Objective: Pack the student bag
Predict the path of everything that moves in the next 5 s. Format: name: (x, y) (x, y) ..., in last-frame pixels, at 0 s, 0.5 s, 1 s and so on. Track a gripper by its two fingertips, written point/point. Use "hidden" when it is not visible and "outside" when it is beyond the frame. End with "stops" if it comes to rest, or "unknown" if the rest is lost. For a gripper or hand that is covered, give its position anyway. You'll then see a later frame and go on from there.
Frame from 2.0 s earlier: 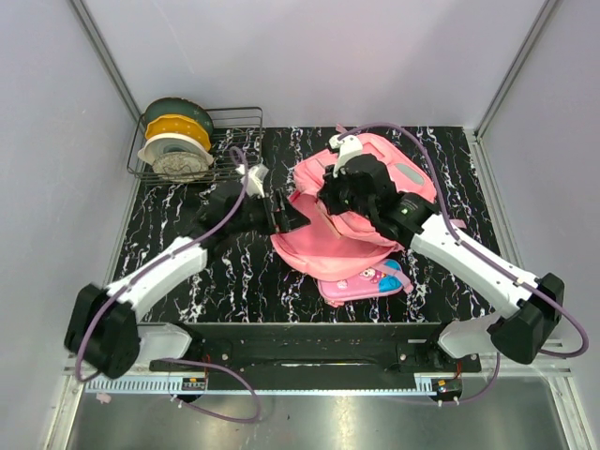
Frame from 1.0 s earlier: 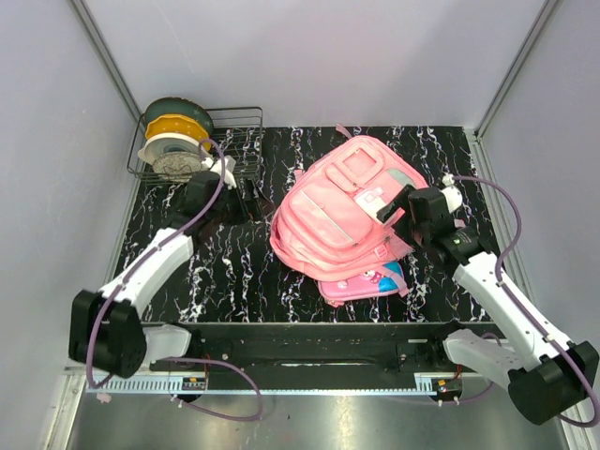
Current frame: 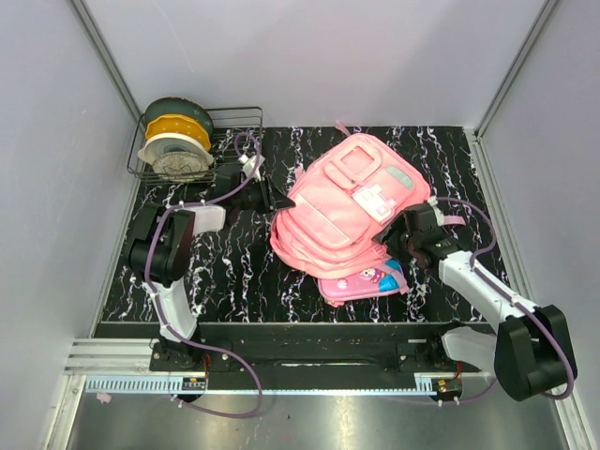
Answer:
pink backpack: (348, 206) (336, 203) (327, 199) (328, 201) (328, 202) (327, 202) (330, 205) (340, 214) stops
pink and blue pencil case: (362, 281) (371, 280) (393, 274) (398, 274) (405, 273) (412, 273) (437, 271) (442, 271) stops
robot's left gripper: (290, 206)/(294, 204) (287, 220)/(288, 219) (290, 231)/(291, 230) (287, 224)/(289, 224) (279, 222)/(281, 222) (279, 223)/(281, 222) (283, 227)/(285, 227) (291, 250)/(314, 250) (253, 206)/(279, 204) (281, 189)/(302, 187) (296, 193)/(297, 192)
robot's right gripper: (375, 238)/(387, 250) (369, 225)/(377, 229) (361, 198)/(380, 205) (351, 206)/(371, 209) (339, 279)/(352, 283) (352, 270)/(366, 274) (366, 254)/(389, 266) (360, 219)/(383, 234) (372, 226)/(393, 245) (380, 236)/(403, 256) (379, 225)/(402, 242)

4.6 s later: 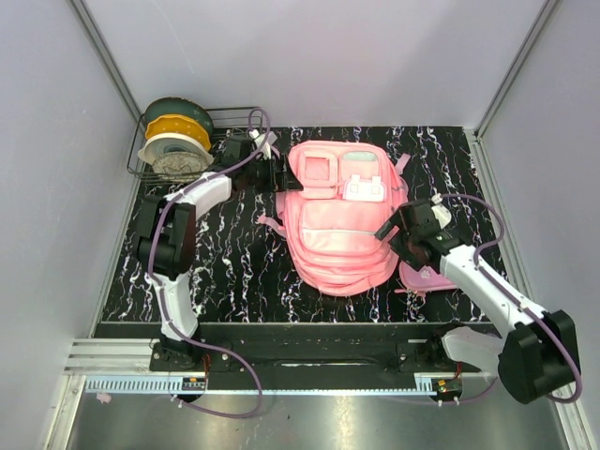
pink backpack: (342, 215) (344, 212) (351, 217) (352, 218) (348, 215) (345, 213) (340, 198) (337, 192) (335, 189) stops
pink and blue pencil case: (442, 271) (446, 272) (453, 277) stops
robot's left gripper: (284, 189)/(302, 187) (295, 195)/(296, 195) (307, 208)/(308, 208) (305, 202)/(306, 202) (299, 201)/(300, 200) stops
robot's right gripper: (379, 236)/(403, 256) (379, 221)/(403, 238) (383, 180)/(405, 195) (334, 241)/(346, 247) (294, 267)/(313, 272) (296, 252)/(308, 258) (311, 235)/(322, 243) (324, 235)/(333, 240) (328, 234)/(329, 235) stops

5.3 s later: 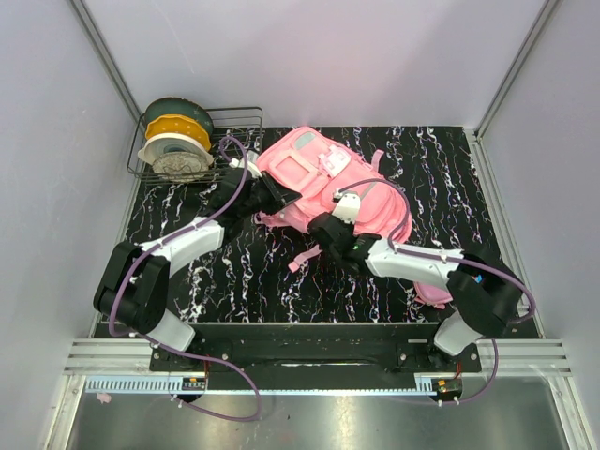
pink backpack: (334, 188) (339, 193) (341, 195) stops
robot's left gripper: (299, 196)/(300, 196) (303, 200)/(304, 199) (298, 201)/(299, 201) (295, 204)/(296, 203) (288, 215)/(306, 209) (309, 231)/(330, 243) (332, 214)/(342, 246) (340, 218)/(343, 239) (340, 220)/(344, 245) (346, 227)/(346, 228) (345, 225)/(345, 226)
robot's right gripper: (330, 233)/(330, 233) (340, 239)/(340, 239) (345, 247)/(345, 247) (325, 260)/(336, 261) (340, 247)/(366, 256) (363, 232)/(389, 244) (386, 241)/(412, 257) (375, 252)/(398, 266) (361, 260)/(382, 273) (358, 258)/(376, 269) (352, 243)/(367, 250)

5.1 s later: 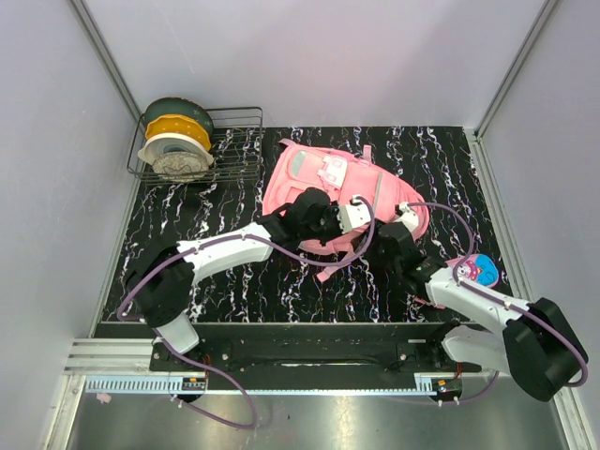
pink backpack: (340, 198) (337, 199) (334, 199) (331, 199) (331, 201) (330, 202) (328, 202) (327, 202) stops
robot's right gripper: (354, 241)/(368, 248) (350, 237)/(363, 242) (347, 243)/(356, 245) (349, 242)/(349, 242) (365, 241)/(365, 241) (363, 243)/(371, 245) (354, 245)/(365, 247) (352, 241)/(364, 241) (356, 241)/(356, 241) (357, 236)/(365, 236) (349, 244)/(362, 244)

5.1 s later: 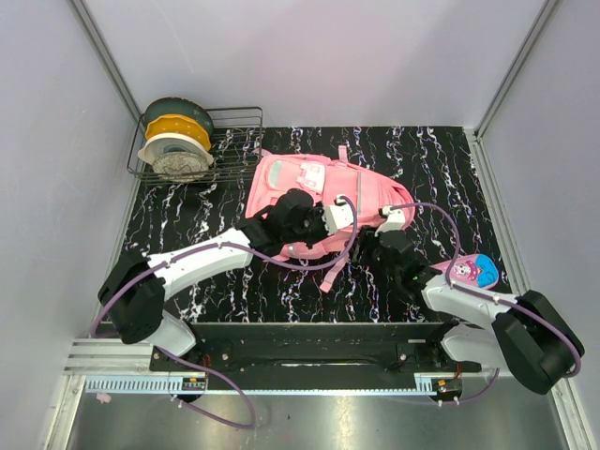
pink backpack: (323, 205) (323, 205) (323, 205) (321, 205) (321, 205) (321, 205) (319, 208) (316, 211) (304, 221) stops
robot's left gripper: (333, 227)/(333, 228) (332, 227)/(333, 228) (333, 227)/(333, 229) (330, 227)/(331, 228) (330, 227)/(331, 228) (330, 227)/(331, 229) (330, 228)/(331, 229) (325, 233)/(325, 235) (303, 244)/(303, 246) (289, 221)/(312, 244) (299, 278)/(322, 276)
robot's right gripper: (347, 243)/(361, 243) (353, 240)/(361, 240) (350, 236)/(367, 235) (344, 237)/(357, 236) (348, 238)/(349, 238) (349, 239)/(349, 239) (358, 239)/(358, 239) (374, 247)/(374, 247) (377, 250)/(377, 250) (375, 260)/(375, 260) (375, 260)/(375, 260)

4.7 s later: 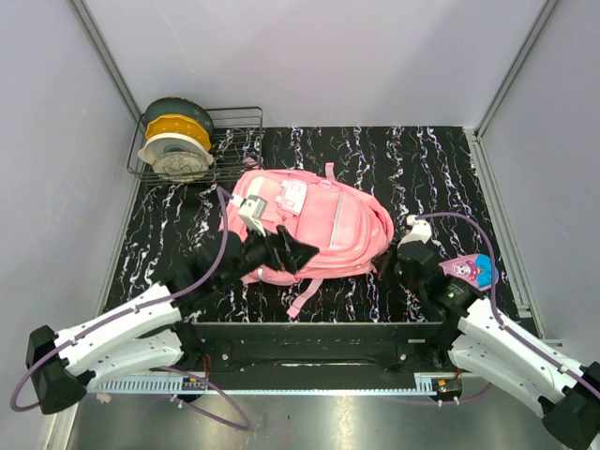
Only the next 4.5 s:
pink backpack: (304, 225) (305, 224) (307, 222) (292, 226) (290, 234) (327, 233) (329, 232) (326, 228) (318, 226) (286, 228)
robot's left gripper: (294, 241)/(318, 248) (296, 277)/(318, 263) (305, 256)/(306, 255) (282, 256)/(283, 255) (272, 268)/(274, 266) (297, 254)/(304, 255) (282, 260)/(303, 262) (298, 280)/(319, 276) (304, 267)/(305, 266) (251, 264)/(252, 264)
robot's right gripper: (375, 260)/(375, 260) (375, 259)/(375, 259) (376, 260)/(376, 260) (372, 263)/(372, 263) (365, 275)/(365, 275) (373, 286)/(373, 286) (368, 283)/(368, 283) (366, 279)/(366, 279) (366, 279)/(366, 279) (359, 280)/(359, 280)

